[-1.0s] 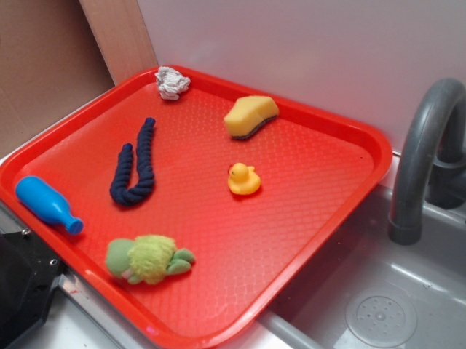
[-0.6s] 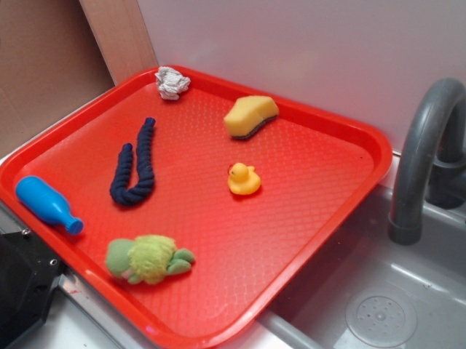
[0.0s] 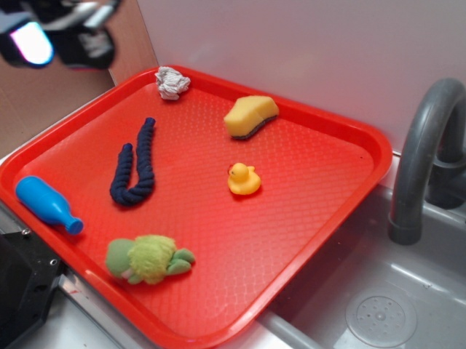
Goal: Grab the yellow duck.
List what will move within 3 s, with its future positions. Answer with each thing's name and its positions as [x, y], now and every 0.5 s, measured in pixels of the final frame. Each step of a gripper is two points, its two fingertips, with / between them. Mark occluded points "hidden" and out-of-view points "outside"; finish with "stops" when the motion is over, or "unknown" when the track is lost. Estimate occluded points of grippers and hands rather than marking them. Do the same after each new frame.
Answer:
yellow rubber duck: [244, 180] [244, 180] [244, 180] [244, 180] [244, 180] [232, 176] [210, 108]
robot's right gripper: [53, 64]/[100, 62] [162, 105]/[217, 109] [193, 155]/[244, 168] [216, 167]/[267, 177] [230, 172]/[262, 180] [219, 173]/[244, 182] [194, 93]/[221, 101]

